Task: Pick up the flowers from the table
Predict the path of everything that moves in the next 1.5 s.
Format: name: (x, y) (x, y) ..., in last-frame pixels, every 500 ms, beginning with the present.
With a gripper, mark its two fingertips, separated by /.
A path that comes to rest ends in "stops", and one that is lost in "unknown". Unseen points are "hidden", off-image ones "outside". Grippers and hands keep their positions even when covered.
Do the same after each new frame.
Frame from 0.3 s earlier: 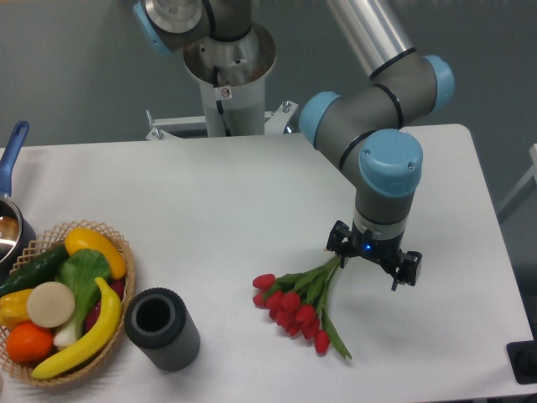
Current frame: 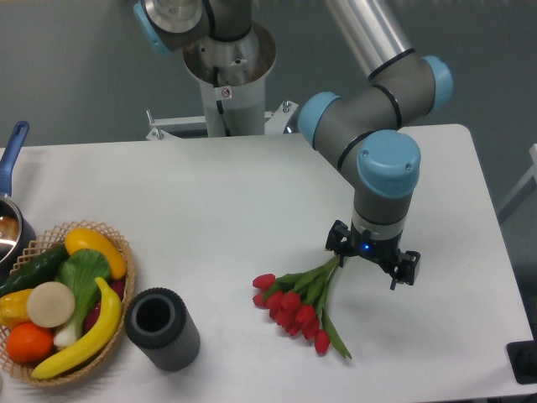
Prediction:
robot gripper: (341, 267)/(393, 289) (328, 264)/(377, 284) (311, 253)/(353, 274) (319, 262)/(340, 273)

